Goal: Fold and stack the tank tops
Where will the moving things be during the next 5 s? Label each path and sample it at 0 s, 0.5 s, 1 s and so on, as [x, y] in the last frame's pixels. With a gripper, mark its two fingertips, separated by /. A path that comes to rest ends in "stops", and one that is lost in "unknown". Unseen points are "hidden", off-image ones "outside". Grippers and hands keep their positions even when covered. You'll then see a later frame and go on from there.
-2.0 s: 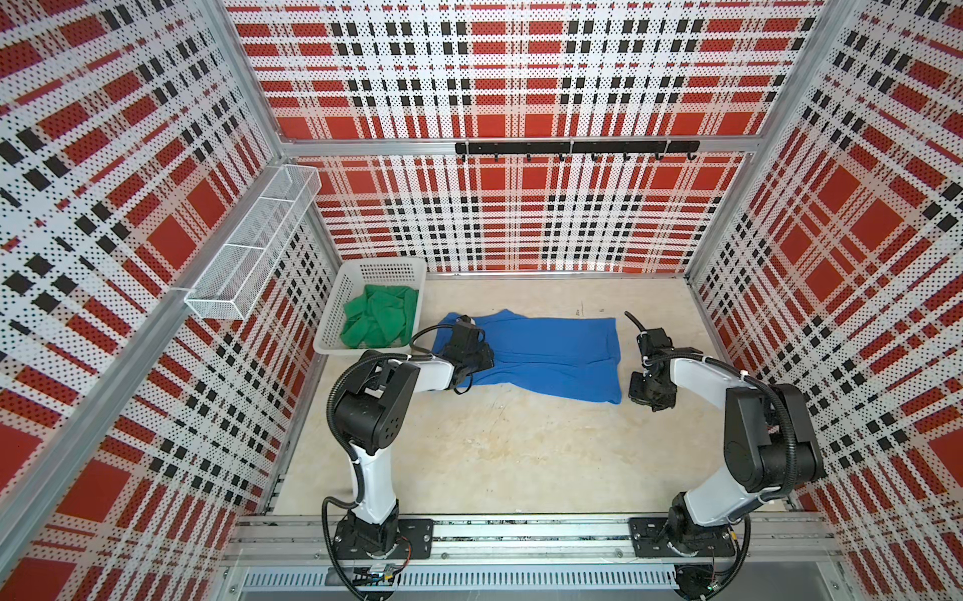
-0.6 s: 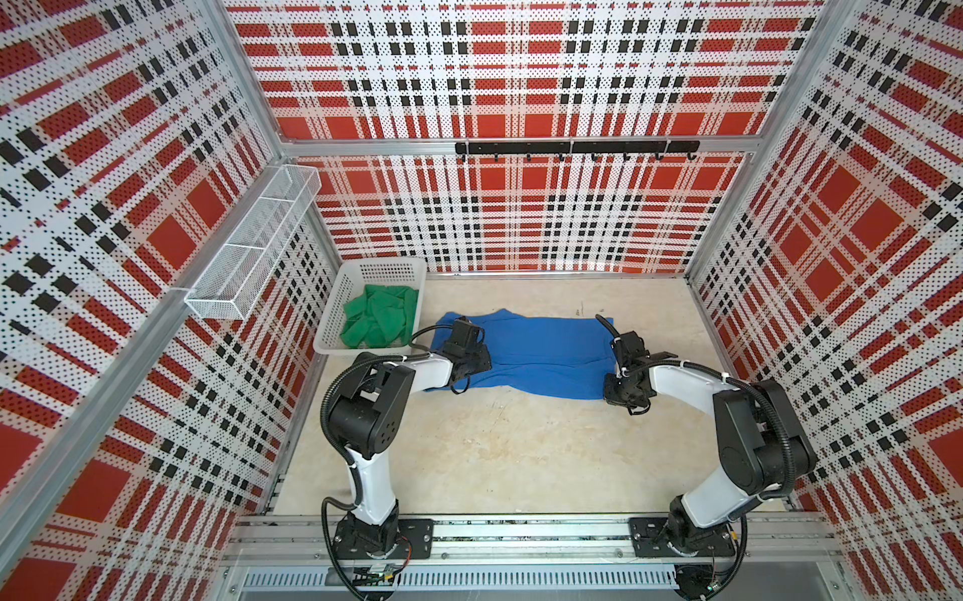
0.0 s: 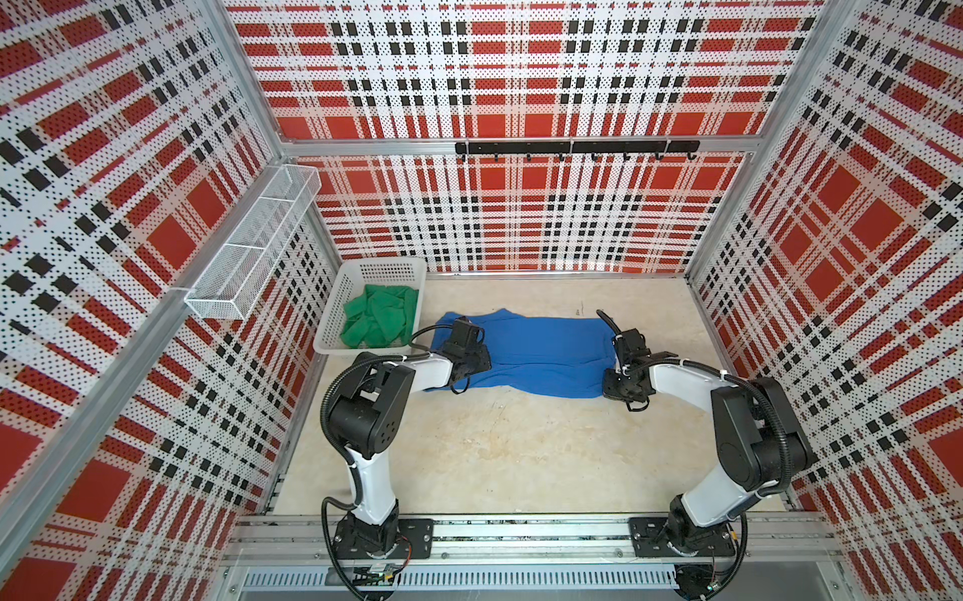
robot's right gripper: [609, 393]/[615, 394] [603, 391]/[614, 393] [603, 382]/[614, 386] [603, 377]/[607, 378] [620, 365]/[621, 365] [618, 366]/[629, 364] [605, 367]/[616, 368] [598, 368]/[616, 372] [611, 384]/[613, 384] [619, 407]/[623, 408] [593, 379]/[607, 381]

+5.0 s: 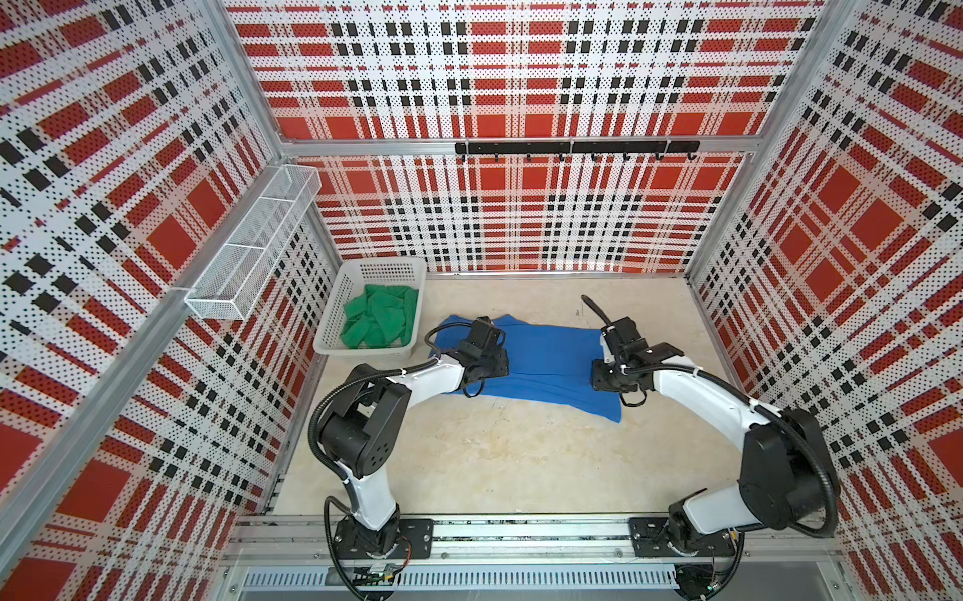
blue tank top: [533, 362] [533, 362] [531, 385] [531, 386] [531, 386] [531, 386] [531, 386] [531, 386] [531, 383] [530, 383] [530, 392]
robot's left gripper: [491, 363]/[507, 361] [482, 371]/[498, 369] [483, 405]/[500, 402] [493, 329]/[511, 329] [489, 335]/[506, 336] [492, 337]/[506, 338] [497, 336]/[505, 336] [502, 335]/[503, 335] [499, 327]/[500, 327] [497, 332]/[498, 332] [489, 361]/[490, 361]
robot's right gripper: [593, 379]/[607, 381] [608, 410]/[620, 413] [626, 410]/[644, 416] [619, 341]/[638, 343] [613, 343]/[630, 344] [609, 337]/[625, 337] [607, 336]/[619, 336] [611, 331]/[612, 331] [612, 329]/[613, 329] [617, 341]/[618, 340] [618, 357]/[619, 356]

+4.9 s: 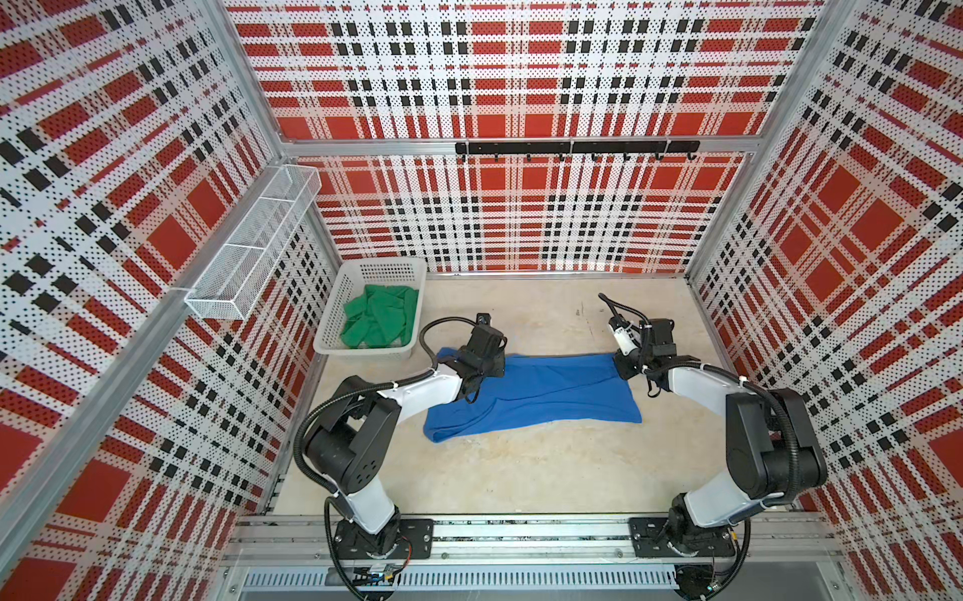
robot's left gripper: [491, 354]/[492, 354] [492, 386]/[493, 386] [479, 386]/[498, 383] [505, 363]/[514, 361] [504, 399]/[513, 397] [495, 401]/[504, 399] [491, 400]/[500, 397] [498, 391]/[506, 388] [519, 355]/[530, 353] [518, 342]/[535, 346] [480, 311]/[503, 312]
robot's right gripper: [617, 355]/[619, 354] [623, 360]/[625, 359] [621, 355]/[651, 345] [598, 348]/[614, 350] [605, 373]/[621, 375] [616, 368]/[634, 370] [580, 379]/[594, 381] [609, 379]/[623, 383] [592, 409]/[608, 413] [559, 443]/[580, 445] [563, 399]/[579, 399]

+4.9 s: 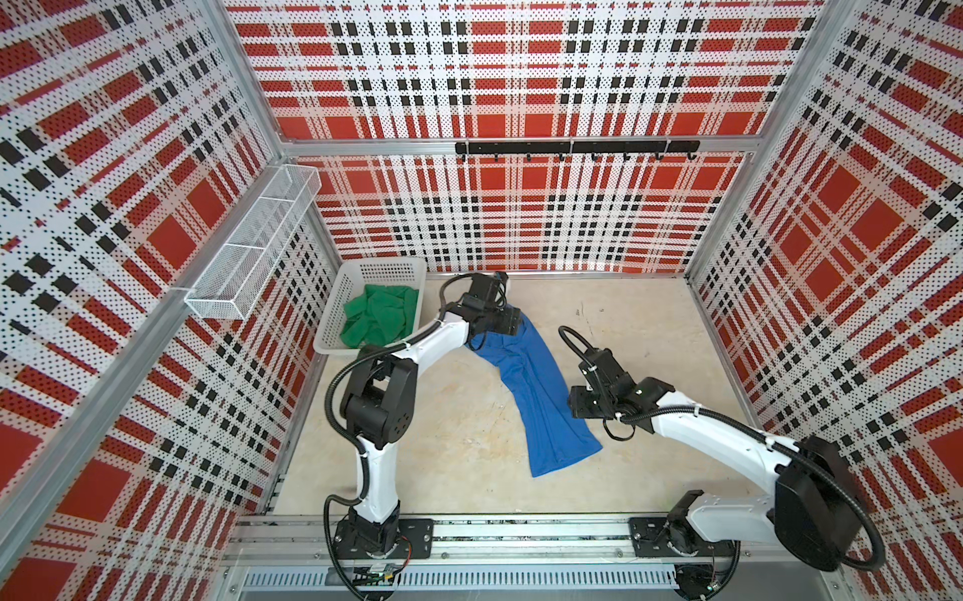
blue tank top: [539, 388] [534, 386] [534, 385] [531, 386] [525, 391] [525, 392] [525, 392] [525, 392] [524, 396] [522, 403] [521, 386]
robot's left gripper: [497, 316]/[520, 320] [439, 328]/[454, 325] [453, 331]/[462, 328] [464, 304]/[465, 304] [472, 303]/[488, 298] [461, 300]/[493, 296] [477, 410]/[491, 408] [492, 471]/[509, 465] [504, 477]/[507, 476] [494, 488]/[495, 487] [495, 446]/[496, 446]
robot's right gripper: [567, 403]/[586, 403] [552, 405]/[566, 403] [551, 408]/[565, 407] [549, 421]/[561, 420] [530, 439]/[543, 437] [546, 422]/[564, 423] [560, 453]/[574, 453] [564, 465]/[577, 466] [564, 474]/[569, 474] [566, 485]/[568, 485] [564, 450]/[566, 450]

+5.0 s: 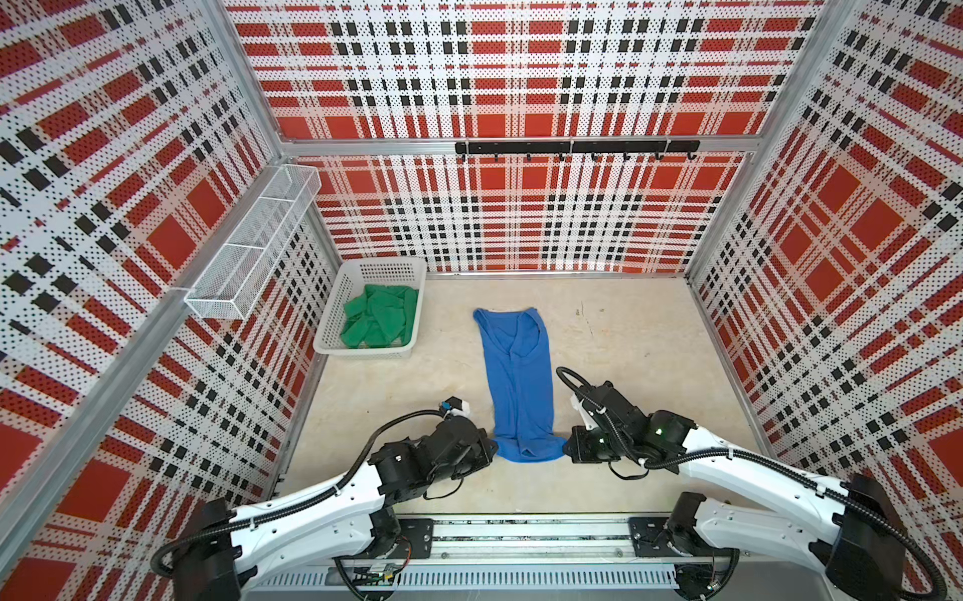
blue tank top: [521, 386] [518, 374] [516, 365] stops
robot's left gripper: [495, 446]/[496, 446] [483, 412]/[485, 412] [486, 381]/[488, 381] [484, 350]/[504, 346] [479, 404]/[492, 401] [489, 411]/[506, 404] [491, 417]/[501, 414] [480, 401]/[483, 400] stops
robot's right gripper: [564, 450]/[566, 450] [559, 405]/[560, 404] [550, 371]/[552, 370] [544, 348]/[560, 345] [562, 396]/[571, 395] [544, 406]/[555, 406] [541, 412]/[547, 412] [553, 415]/[555, 415] [535, 412]/[544, 412] [529, 414]/[530, 414] [545, 409]/[546, 409]

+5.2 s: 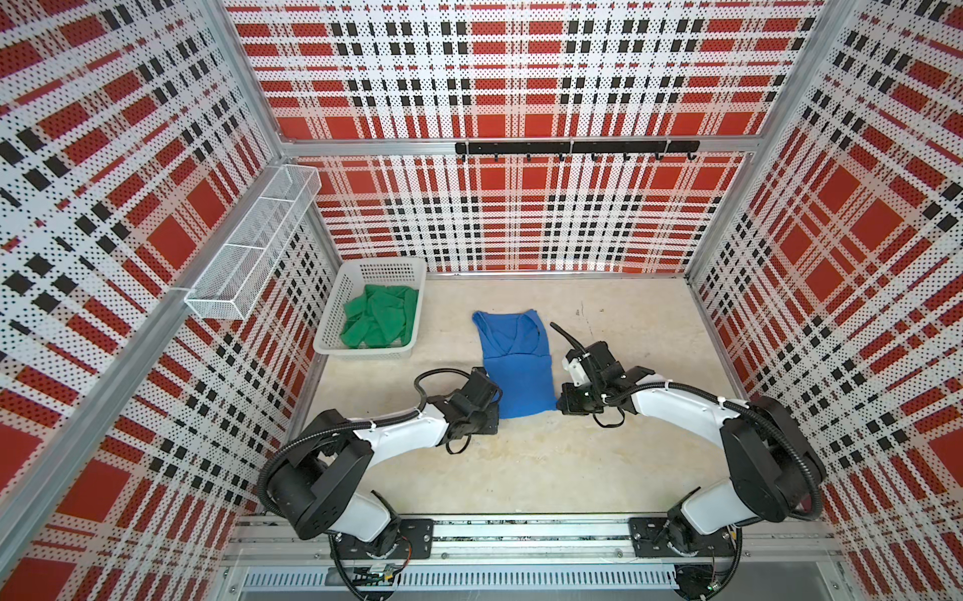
blue tank top: [516, 362] [522, 373] [522, 373] [522, 373] [522, 373] [522, 373] [523, 375] [528, 382] stops
robot's left gripper: [488, 418]/[489, 418] [482, 430]/[494, 432] [480, 433]/[503, 429] [503, 440]/[516, 427] [510, 443]/[519, 431] [520, 440]/[524, 434] [512, 435]/[512, 435] [501, 442]/[502, 442] [500, 444]/[512, 432] [506, 441]/[507, 440] [507, 429]/[508, 428]
robot's right gripper: [557, 406]/[558, 406] [569, 418]/[573, 418] [571, 418]/[586, 420] [567, 418]/[581, 423] [567, 421]/[577, 425] [564, 415]/[569, 418] [564, 422]/[566, 422] [560, 437]/[561, 437] [562, 438]/[563, 439] [562, 438]/[564, 439] [558, 426]/[560, 427]

